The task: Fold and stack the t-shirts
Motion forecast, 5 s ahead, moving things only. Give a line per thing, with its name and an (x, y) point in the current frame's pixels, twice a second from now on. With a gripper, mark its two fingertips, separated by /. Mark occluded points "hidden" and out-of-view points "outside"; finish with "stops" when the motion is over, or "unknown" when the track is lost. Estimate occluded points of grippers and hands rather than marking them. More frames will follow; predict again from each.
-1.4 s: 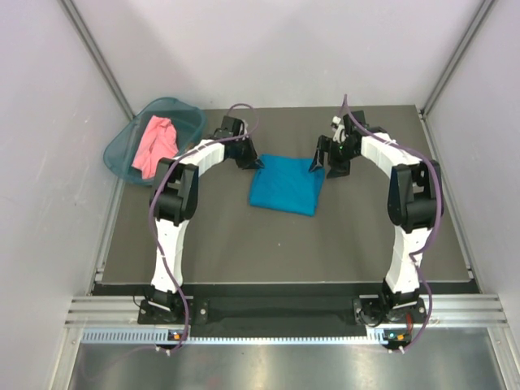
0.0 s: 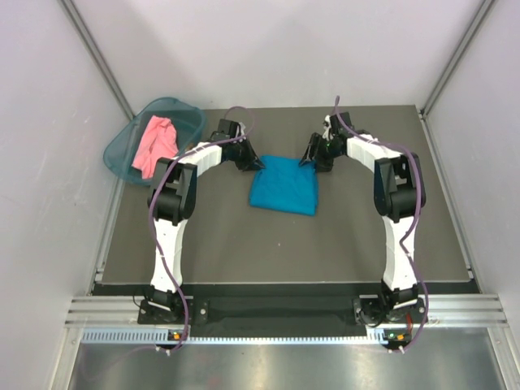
folded blue t-shirt: (284, 184) (284, 183) (296, 175) (330, 153) (370, 136) (378, 134) (382, 140) (389, 144) (393, 139) (393, 136) (401, 132)
robot's left gripper: (264, 168)/(264, 168) (262, 168)/(262, 168) (257, 167)/(265, 161) (245, 170)/(258, 165) (244, 196)/(257, 194) (242, 203)/(255, 201) (246, 203)/(258, 200) (247, 212)/(258, 210) stops
robot's right gripper: (299, 166)/(309, 171) (301, 167)/(302, 167) (316, 159)/(316, 159) (350, 137)/(351, 137) (391, 120)/(392, 120) (403, 117)/(404, 116) (400, 129)/(401, 129) (417, 130)/(418, 130) (411, 115)/(412, 114) (414, 117)/(415, 117) (420, 116)/(420, 116)

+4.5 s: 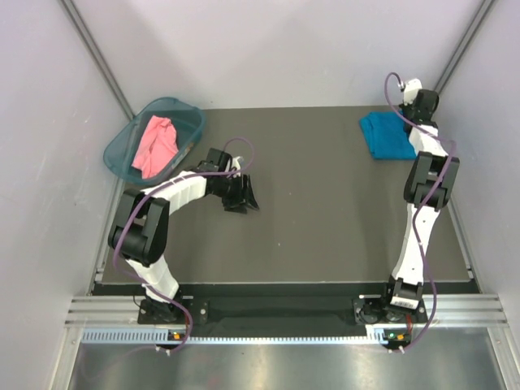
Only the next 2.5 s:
robot's left gripper: (247, 211)/(258, 209) (248, 210)/(259, 207) (248, 209)/(259, 205) (248, 204)/(259, 197) (248, 228)/(261, 220) (235, 240)/(241, 234)
robot's right gripper: (414, 117)/(415, 117) (420, 116)/(420, 116) (414, 116)/(441, 114) (393, 78)/(427, 78) (312, 200)/(336, 199) (331, 236)/(348, 246)

